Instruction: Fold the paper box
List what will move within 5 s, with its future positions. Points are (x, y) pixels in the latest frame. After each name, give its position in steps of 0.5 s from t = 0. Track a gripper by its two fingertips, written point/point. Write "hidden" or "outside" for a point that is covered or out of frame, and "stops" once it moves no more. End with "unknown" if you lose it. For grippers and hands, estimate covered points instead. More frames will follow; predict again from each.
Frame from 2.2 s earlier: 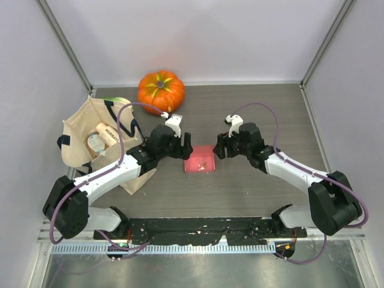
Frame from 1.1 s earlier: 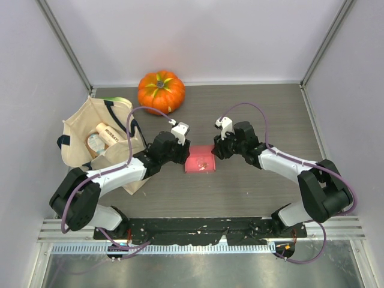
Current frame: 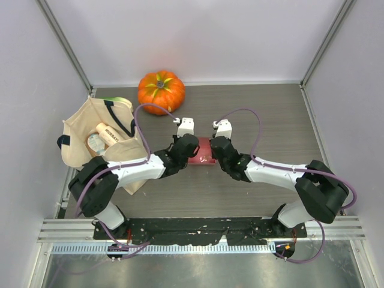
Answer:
pink paper box: (202, 151) (205, 155) (206, 162) (207, 165) (204, 163) (204, 163) (204, 161) (202, 159) (203, 161) (201, 163) (203, 165)
robot's left gripper: (187, 142)/(187, 142) (190, 146)/(190, 146) (191, 152)/(192, 152) (192, 157)/(192, 157) (187, 157)/(187, 157) (186, 158)/(187, 158) (187, 158)/(187, 158) (180, 168)/(193, 170) (192, 162)/(202, 164) (195, 163)/(197, 163) (197, 168)/(198, 168)
robot's right gripper: (216, 144)/(217, 144) (218, 149)/(219, 149) (220, 155)/(220, 155) (220, 161)/(221, 161) (220, 169)/(236, 171) (212, 148)/(222, 159) (203, 150)/(206, 158) (205, 157)/(206, 161) (204, 159)/(210, 167) (206, 166)/(209, 168) (215, 151)/(223, 154)

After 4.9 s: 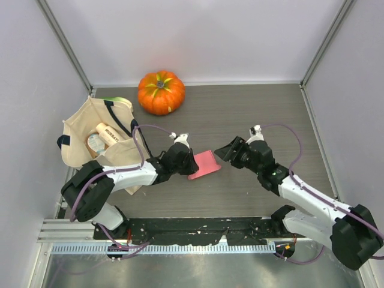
pink paper box: (203, 165) (202, 166) (202, 165) (202, 165) (201, 165) (200, 163) (202, 160) (205, 155) (201, 157) (199, 159) (200, 165)
robot's left gripper: (197, 168)/(198, 168) (197, 169)/(198, 169) (186, 163)/(198, 164) (175, 165)/(190, 163) (171, 171)/(187, 167) (179, 169)/(194, 164) (185, 166)/(199, 161) (197, 157)/(201, 154) (191, 160)/(195, 157) (192, 164)/(194, 159) (193, 165)/(196, 159)
robot's right gripper: (215, 152)/(223, 156) (207, 166)/(210, 166) (208, 159)/(218, 159) (209, 159)/(221, 159) (211, 160)/(215, 160) (212, 158)/(214, 158) (215, 158)/(216, 158) (217, 158)/(220, 158) (205, 166)/(219, 157) (197, 176)/(207, 162) (201, 168)/(204, 164)

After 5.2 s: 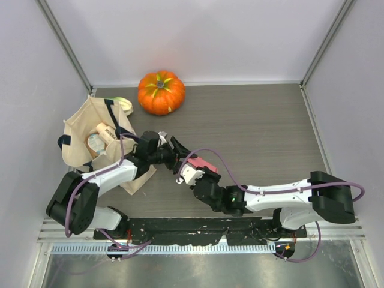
robot's left gripper: (191, 166)/(196, 156) (171, 152)/(180, 148) (178, 157)/(187, 156) (186, 154)/(192, 157) (190, 157)/(193, 158) (190, 157)/(193, 158) (189, 159)/(191, 160) (188, 160)/(189, 161) (187, 162)/(190, 163) (187, 160)/(190, 162) (187, 159)/(190, 160)

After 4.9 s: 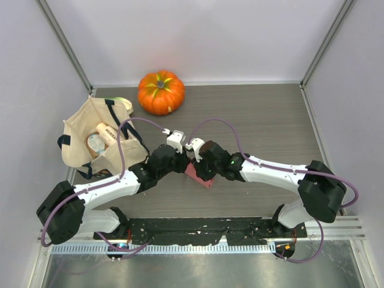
robot's left gripper: (187, 159)/(190, 160) (188, 159)/(189, 159) (187, 161)/(187, 162) (185, 161)/(187, 162) (182, 155)/(188, 156) (187, 151)/(193, 153) (190, 151)/(195, 153) (188, 157)/(193, 159) (189, 158)/(192, 159) stops

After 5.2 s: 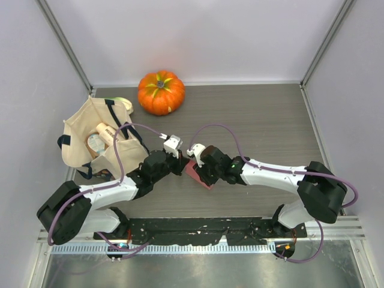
robot's right gripper: (202, 179)/(206, 175) (201, 177)/(208, 169) (205, 174)/(217, 167) (213, 174)/(218, 172) (215, 176)/(216, 175) (214, 176)/(214, 176) (216, 171)/(216, 171) (216, 171)/(217, 171) (216, 172)/(217, 172) (209, 176)/(222, 176) (211, 169)/(220, 183)

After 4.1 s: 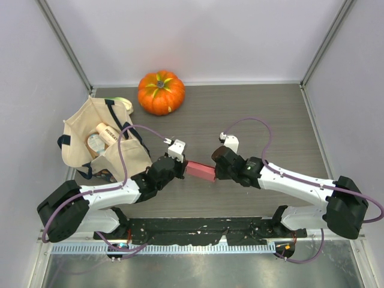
pink paper box: (200, 171) (200, 171) (200, 171) (201, 170) (201, 169) (201, 168) (202, 168) (203, 166) (204, 165) stops
robot's left gripper: (188, 162)/(188, 162) (187, 162)/(188, 162) (187, 162)/(187, 162) (187, 162)/(187, 162) (187, 163)/(187, 163) (182, 165)/(191, 168) (179, 157)/(191, 158) (182, 162)/(189, 162) (188, 160)/(190, 160) stops
robot's right gripper: (216, 171)/(217, 171) (208, 172)/(224, 174) (210, 165)/(217, 180) (211, 162)/(213, 177) (211, 165)/(212, 173) (211, 165)/(211, 170) (212, 166)/(212, 170) (213, 166)/(213, 168) (212, 163)/(215, 169) (214, 160)/(223, 162) (218, 169)/(221, 169)

